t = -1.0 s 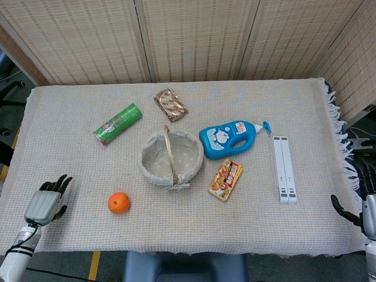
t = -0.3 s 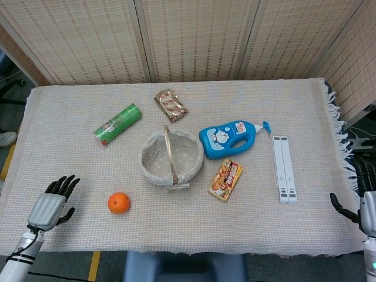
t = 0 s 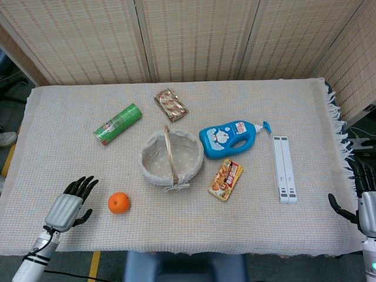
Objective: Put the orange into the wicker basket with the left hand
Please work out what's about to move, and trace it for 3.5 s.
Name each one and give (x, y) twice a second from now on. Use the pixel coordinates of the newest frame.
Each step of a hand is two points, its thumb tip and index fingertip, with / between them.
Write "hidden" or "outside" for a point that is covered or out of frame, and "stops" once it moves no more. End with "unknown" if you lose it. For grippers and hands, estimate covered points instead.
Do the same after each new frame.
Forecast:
orange: (119, 203) (122, 202) (122, 199) (112, 157) (133, 149) (162, 166) (157, 162) (162, 168)
left robot hand: (91, 210)/(98, 180) (122, 214)/(130, 186) (125, 209)/(130, 185) (116, 167)/(119, 145) (137, 159)/(142, 137) (165, 176)/(169, 152) (155, 170)/(163, 141) (102, 179)/(111, 150)
right robot hand: (330, 194)/(348, 160) (328, 195)/(346, 159) (328, 195)/(345, 160) (327, 196)/(343, 161) (327, 196)/(343, 161) (325, 197)/(340, 162) (324, 197)/(338, 162) (321, 196)/(334, 161)

